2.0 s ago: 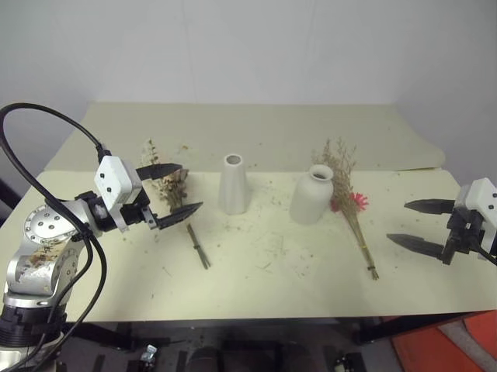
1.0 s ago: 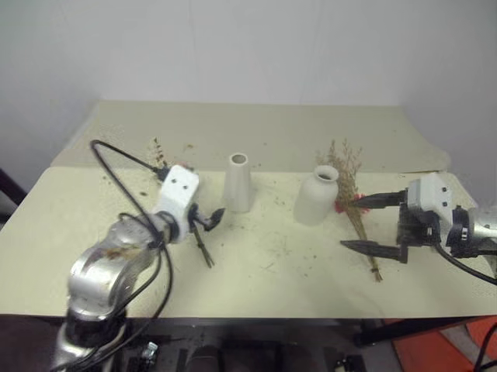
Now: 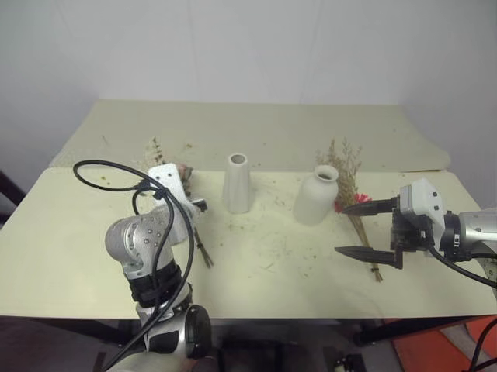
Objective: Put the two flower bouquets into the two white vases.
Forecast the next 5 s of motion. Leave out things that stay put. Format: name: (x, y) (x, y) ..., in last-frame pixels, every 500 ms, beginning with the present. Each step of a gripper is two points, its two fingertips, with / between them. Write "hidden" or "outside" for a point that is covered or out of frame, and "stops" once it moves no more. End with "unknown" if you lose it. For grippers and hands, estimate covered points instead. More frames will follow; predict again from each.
pink rose bouquet: (175, 194) (175, 194) (174, 191) (131, 82) (128, 22) (183, 33) (198, 40) (205, 47) (204, 52) (215, 58) (233, 63)
left gripper: (166, 209)/(203, 204) (178, 219)/(194, 218) (175, 215)/(180, 215) (152, 99)/(156, 98) (162, 38)/(165, 36) (212, 60)/(215, 60) (225, 72)/(229, 72) (230, 84)/(234, 84) (228, 92)/(232, 92) (236, 101)/(240, 102) (248, 118)/(252, 120)
right gripper: (341, 210)/(334, 249) (339, 215)/(333, 253) (339, 215)/(332, 251) (337, 216)/(327, 251) (338, 217)/(323, 251) (342, 215)/(322, 248) stops

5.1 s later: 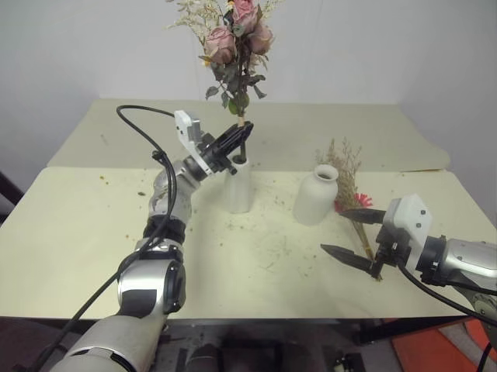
pink rose bouquet: (236, 64) (233, 84) (232, 103) (239, 106) (240, 107) (236, 106) stops
dried grass bouquet with red flowers: (349, 200) (349, 200) (349, 200) (349, 200) (349, 200) (352, 192) (362, 171) (432, 50) (404, 50) (380, 69) (367, 86)
left gripper: (250, 122)/(254, 124) (247, 129)/(251, 133) (233, 135)/(243, 143) (202, 148)/(218, 176) (217, 172)/(223, 216) (237, 181)/(241, 225) (234, 184)/(239, 228) (232, 184)/(237, 227) (227, 183)/(234, 225) (223, 183)/(231, 225) (222, 184)/(230, 225)
right gripper: (339, 213)/(320, 246) (338, 214)/(319, 246) (337, 215)/(318, 247) (348, 209)/(327, 237) (364, 201)/(341, 224) (365, 202)/(348, 221) (371, 198)/(365, 205) (404, 89)/(399, 90) (373, 84)/(368, 84) (349, 114)/(343, 115) (351, 133)/(335, 139)

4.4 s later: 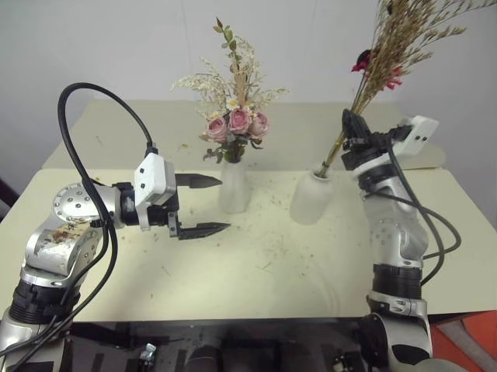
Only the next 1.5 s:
dried grass bouquet with red flowers: (382, 66) (370, 83) (358, 100) (348, 113)
right gripper: (349, 110)/(344, 110) (350, 129)/(337, 134) (352, 149)/(330, 159) (360, 170)/(332, 188)

